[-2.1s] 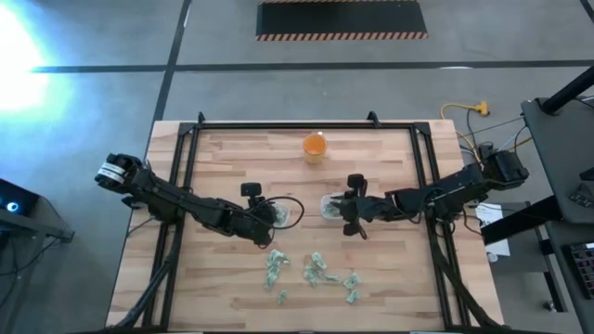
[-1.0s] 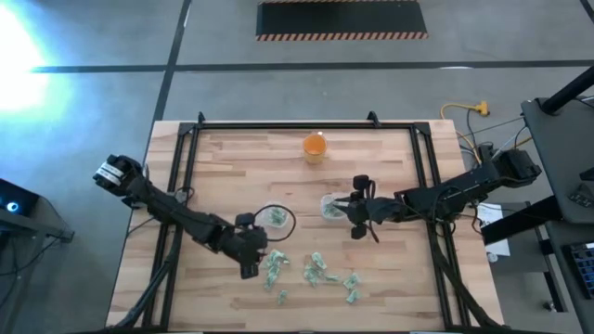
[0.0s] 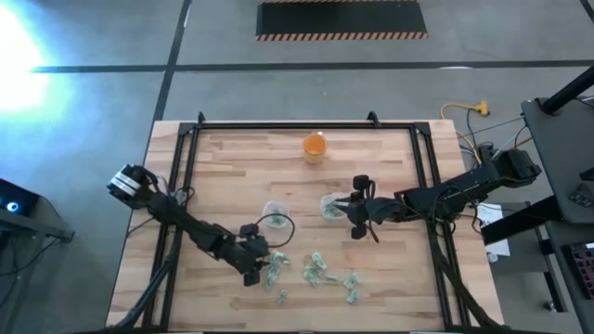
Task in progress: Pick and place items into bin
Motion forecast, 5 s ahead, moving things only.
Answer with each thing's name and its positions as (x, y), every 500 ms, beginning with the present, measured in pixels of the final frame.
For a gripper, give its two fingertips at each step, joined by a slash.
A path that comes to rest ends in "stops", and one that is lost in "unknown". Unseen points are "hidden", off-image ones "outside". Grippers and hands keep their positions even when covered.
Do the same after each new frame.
green wrapped candy: (274, 257) (274, 257) (272, 255) (272, 242) (273, 224) (275, 210) (276, 211) stops
robot's left gripper: (268, 254)/(269, 262) (269, 255)/(269, 262) (268, 259)/(268, 260) (261, 247)/(261, 248) (265, 214)/(265, 215) (269, 207)/(269, 207) (276, 211)/(276, 211) (275, 208)/(276, 213) stops
robot's right gripper: (336, 205)/(336, 201) (336, 204)/(336, 201) (336, 204)/(336, 201) (336, 204)/(336, 201) (336, 204)/(336, 201) (336, 204)/(336, 201) (336, 204)/(336, 201) (336, 204)/(336, 201) (336, 239)/(335, 236) (329, 256)/(326, 250) (323, 270)/(320, 262)

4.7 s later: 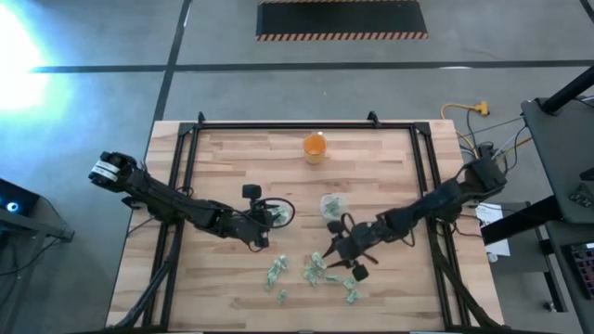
green wrapped candy: (318, 261) (318, 261) (318, 260) (317, 258) (316, 253) (323, 236) (327, 225) (332, 213) (334, 204) stops
robot's left gripper: (278, 206)/(279, 212) (278, 206)/(279, 212) (278, 206)/(279, 212) (278, 206)/(279, 212) (278, 206)/(279, 212) (278, 206)/(279, 212) (278, 205)/(279, 212) (279, 206)/(280, 212) (279, 206)/(280, 212) (279, 208)/(280, 215) (278, 242)/(277, 249)
robot's right gripper: (326, 266)/(323, 258) (323, 270)/(320, 263) (321, 271)/(318, 265) (321, 266)/(319, 263) (320, 260)/(320, 260) (327, 236)/(327, 236) (339, 211)/(339, 211) (338, 210)/(338, 210) (337, 207)/(337, 206) (336, 210)/(336, 202) (339, 226)/(337, 218)

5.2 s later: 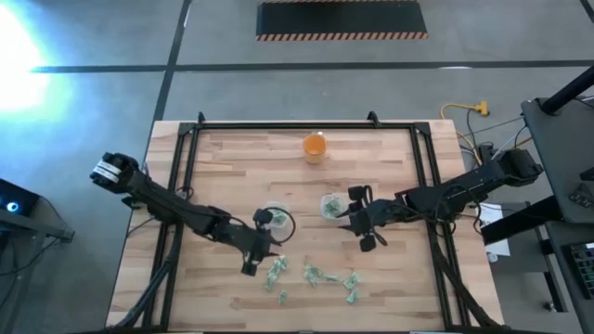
robot's left gripper: (280, 246)/(278, 253) (287, 260)/(284, 266) (286, 261)/(283, 267) (286, 257)/(283, 263) (287, 255)/(284, 261) (290, 254)/(287, 260) (290, 253)/(288, 259) (290, 256)/(290, 256) (289, 243)/(289, 244) (279, 213)/(279, 214) (275, 215)/(274, 217)

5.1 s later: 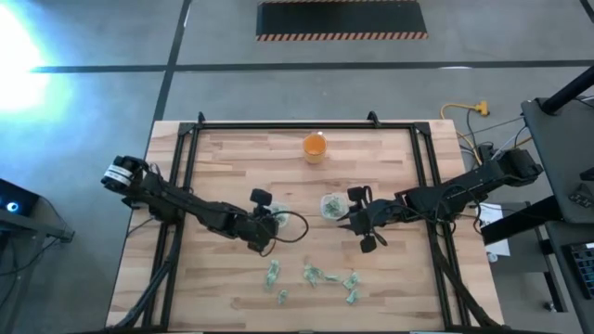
green wrapped candy: (331, 277) (331, 277) (331, 277) (331, 277) (331, 277) (332, 277) (333, 271) (335, 260) (336, 237) (335, 207) (333, 206)
robot's right gripper: (338, 225)/(338, 222) (337, 238)/(336, 234) (338, 270)/(336, 265) (332, 279)/(330, 274) (332, 279)/(330, 270) (333, 282)/(331, 273) (334, 275)/(333, 271) (334, 272)/(334, 272) (335, 228)/(335, 228) (337, 201)/(337, 201) (337, 201)/(337, 201)

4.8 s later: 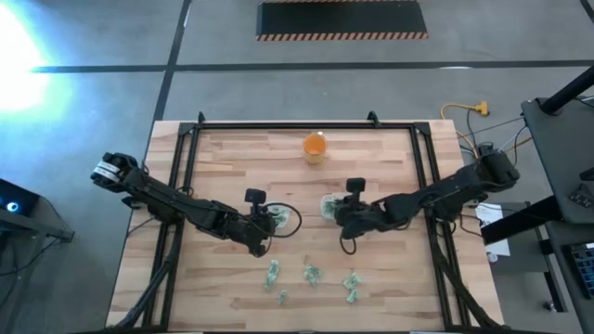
green wrapped candy: (270, 280) (270, 280) (270, 280) (270, 280) (270, 280) (270, 280) hidden hidden hidden (263, 266) (263, 267)
robot's left gripper: (277, 215)/(277, 222) (276, 215)/(276, 222) (276, 215)/(276, 222) (276, 223)/(275, 230) (271, 252)/(269, 259) (273, 271)/(271, 279) (276, 282)/(274, 290) (267, 276)/(266, 284) (256, 262)/(255, 269) (245, 266)/(244, 273) (242, 262)/(240, 269)
robot's right gripper: (336, 201)/(336, 201) (337, 201)/(337, 201) (338, 205)/(338, 200) (336, 212)/(336, 205) (337, 221)/(336, 215) stops

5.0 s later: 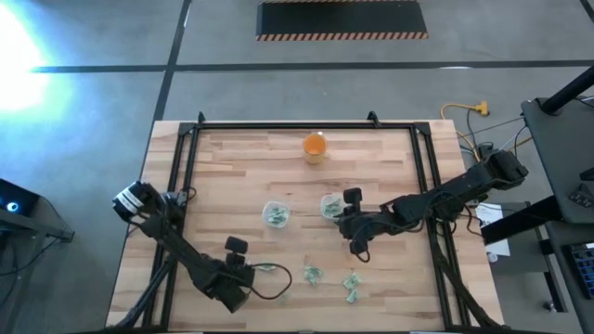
green wrapped candy: (263, 267) (262, 267) (261, 266) (261, 266) (261, 265) (260, 265) (260, 258) (262, 240) (266, 217) (272, 205) hidden
robot's left gripper: (242, 262)/(240, 269) (250, 264)/(249, 270) (254, 265)/(252, 272) (257, 271)/(255, 278) (257, 270)/(255, 277) (257, 270)/(255, 277) (256, 273)/(256, 273) (258, 261)/(258, 262) (271, 220)/(271, 220) (276, 210)/(276, 210) (276, 204)/(277, 211)

